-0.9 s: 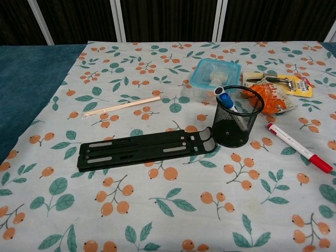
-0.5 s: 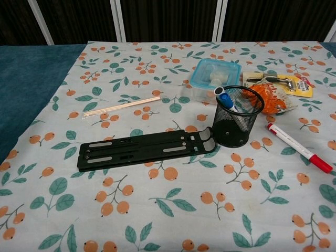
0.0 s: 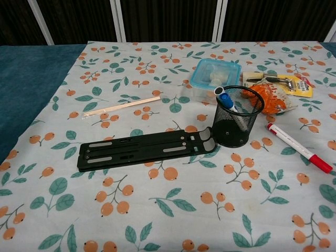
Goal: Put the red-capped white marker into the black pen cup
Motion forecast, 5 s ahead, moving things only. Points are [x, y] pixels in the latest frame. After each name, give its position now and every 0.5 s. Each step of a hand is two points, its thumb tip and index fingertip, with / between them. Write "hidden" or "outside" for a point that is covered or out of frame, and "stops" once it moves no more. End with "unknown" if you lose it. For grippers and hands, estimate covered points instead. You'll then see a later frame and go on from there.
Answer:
red-capped white marker: [299, 148] [299, 148] [299, 148] [299, 148] [299, 148] [299, 148] [297, 147] [294, 148] [292, 142] [295, 109] [292, 69]
right robot hand: outside outside outside [319, 153]/[310, 105] [298, 158]/[294, 124] [297, 157]/[297, 134] [300, 153]/[300, 140] [300, 152]/[299, 143] [298, 146]/[297, 138] [301, 113]/[299, 104] [296, 72]/[293, 62]

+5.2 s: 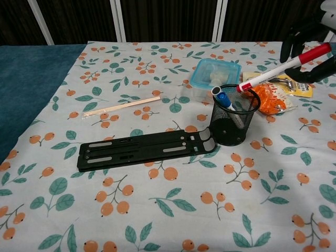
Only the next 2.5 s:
red-capped white marker: [284, 68] [265, 73] [264, 87] [254, 96] [247, 99] [247, 99]
right robot hand: [286, 71]/[282, 61] [266, 78]/[263, 68] [263, 92]/[260, 82] [275, 100]/[256, 39] [291, 98]/[272, 23] outside

